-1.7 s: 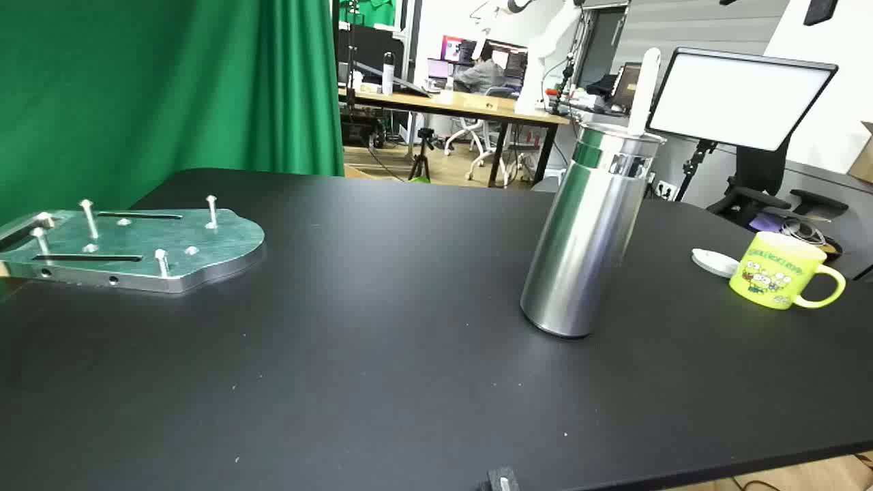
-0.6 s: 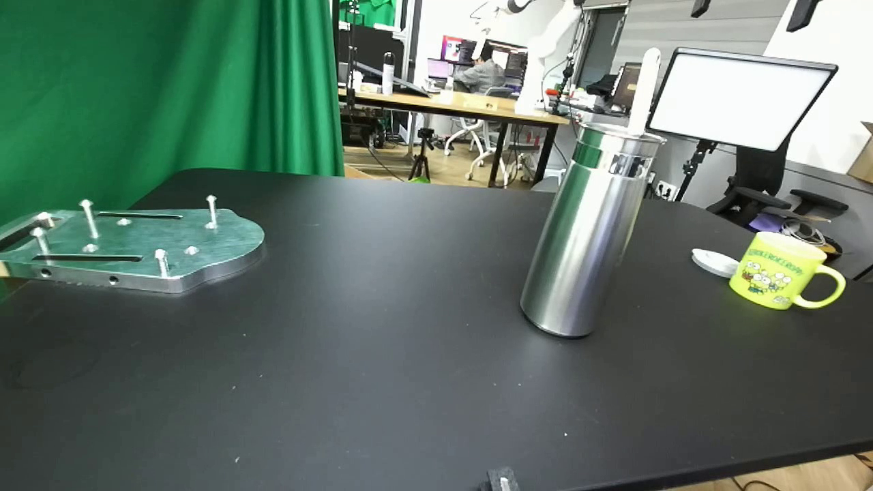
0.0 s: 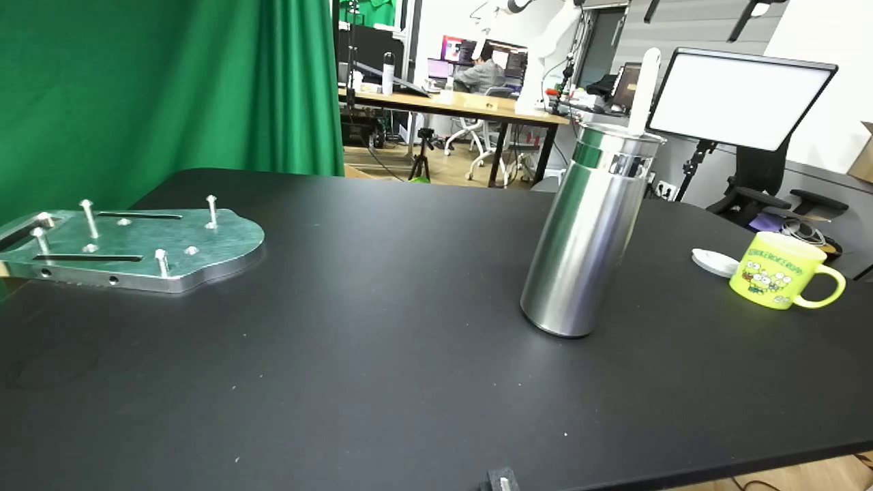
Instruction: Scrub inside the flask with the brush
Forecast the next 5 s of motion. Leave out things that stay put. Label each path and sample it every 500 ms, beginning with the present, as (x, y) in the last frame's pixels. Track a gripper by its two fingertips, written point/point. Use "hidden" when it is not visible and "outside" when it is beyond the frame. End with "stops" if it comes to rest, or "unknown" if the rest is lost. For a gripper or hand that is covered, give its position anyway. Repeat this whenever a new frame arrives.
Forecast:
white bottle brush: (608, 179) (608, 179) (608, 179) (608, 179) (608, 179) (608, 179) (608, 179) (608, 179) (604, 179) (603, 175) (610, 149)
black robot gripper: (647, 20)/(731, 41) (641, 39)/(730, 54) (636, 58)/(729, 68) (630, 75)/(727, 80) (610, 70)/(704, 78) (592, 66)/(683, 76) (592, 66)/(683, 76) (594, 74)/(677, 84) (605, 98)/(655, 105) (613, 98)/(643, 103) outside

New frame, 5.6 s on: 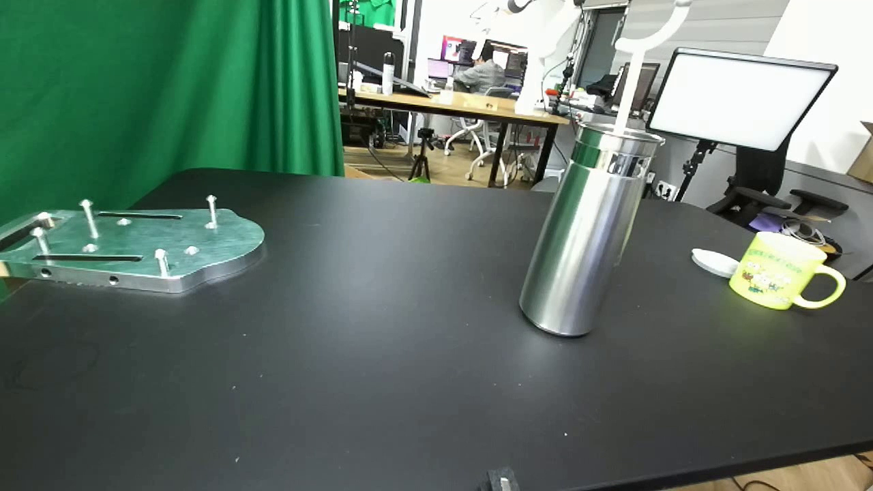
white bottle brush: (623, 105) (616, 128) (609, 153) (606, 159) (618, 114) (621, 93) (606, 130) (591, 161) (587, 151) (602, 105) (596, 147)
stainless steel flask: (587, 229) (585, 227) (584, 225) (584, 225) (582, 229) (579, 230) (575, 228) (572, 228) (570, 228) stops
black robot gripper: outside outside (649, 46)/(674, 51) (642, 54)/(667, 59) outside outside outside (622, 59)/(647, 63) (623, 35)/(648, 40) outside (641, 30)/(666, 34)

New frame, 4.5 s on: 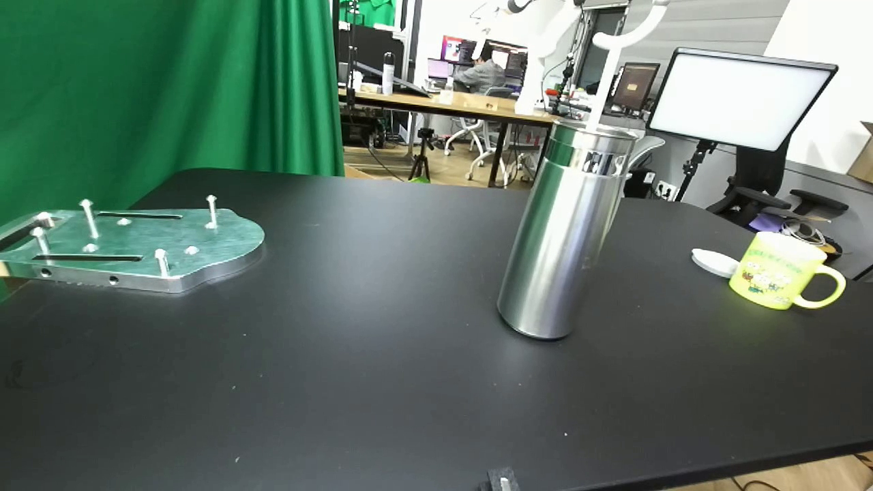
white bottle brush: (603, 102) (597, 144) (594, 143) (608, 105) (609, 111) (600, 150) (602, 134) (601, 119) (597, 122) (588, 158) (587, 172)
black robot gripper: outside (641, 30)/(666, 34) (640, 20)/(665, 25) outside outside (636, 53)/(660, 57) outside outside outside (625, 30)/(667, 38) (612, 0)/(693, 15)

